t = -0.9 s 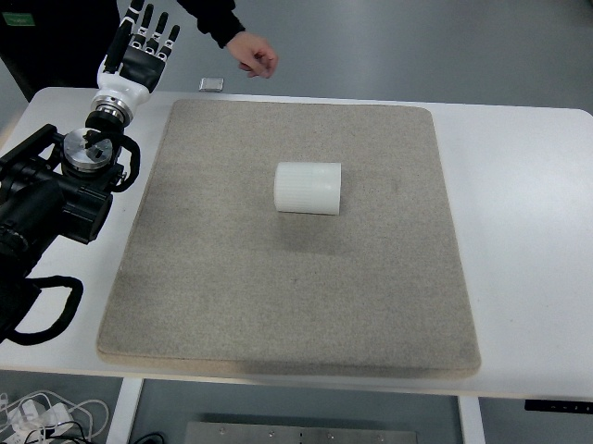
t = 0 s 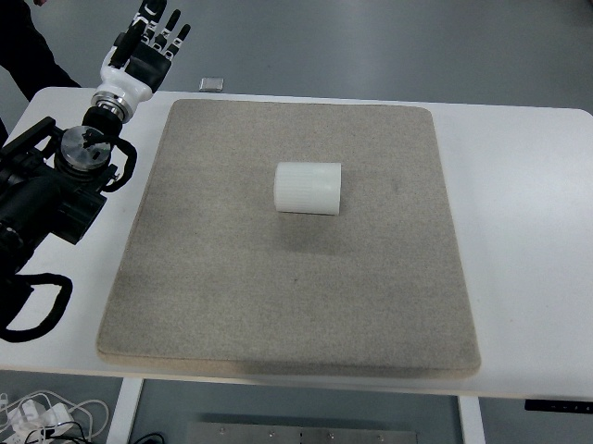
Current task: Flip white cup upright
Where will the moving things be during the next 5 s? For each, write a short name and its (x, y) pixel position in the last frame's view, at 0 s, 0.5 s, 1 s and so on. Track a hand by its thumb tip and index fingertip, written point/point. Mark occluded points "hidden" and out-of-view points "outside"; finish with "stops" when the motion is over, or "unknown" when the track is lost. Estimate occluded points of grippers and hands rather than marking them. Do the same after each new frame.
white cup: (308, 188) (308, 188) (308, 188) (308, 188) (308, 188) (308, 188) (308, 188) (305, 190) (312, 165) (318, 115) (311, 70)
black and white robot hand: (142, 22)/(159, 0) (214, 66)/(231, 22) (285, 110)/(302, 44) (293, 172)/(331, 108) (287, 194)/(330, 137) (300, 203)/(341, 149) (306, 211)/(347, 159) (307, 215)/(347, 167) (318, 189)/(350, 139) (326, 132)/(344, 78) (317, 77)/(320, 19)

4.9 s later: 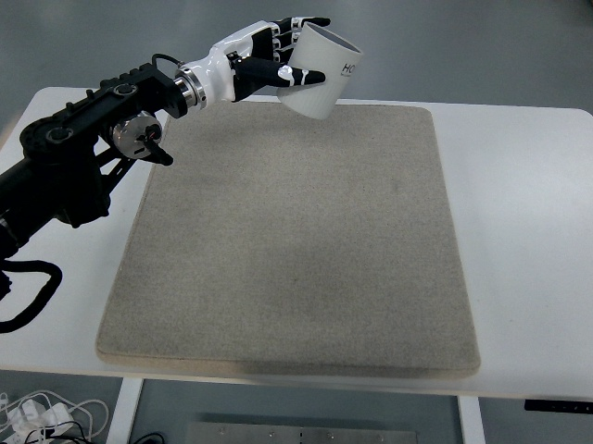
white cup: (319, 71) (287, 65) (261, 72) (266, 118) (269, 139) (275, 150) (276, 152) (268, 156) (264, 159) stops
black and white robot hand: (324, 78)/(330, 21) (293, 74)/(289, 12) (268, 84)/(257, 18) (273, 131)/(264, 69) (276, 151)/(268, 92) (282, 163)/(274, 104) (283, 166)/(276, 108) (284, 163)/(272, 98) (283, 128)/(267, 55) (234, 57)/(217, 13) (161, 2)/(144, 0)

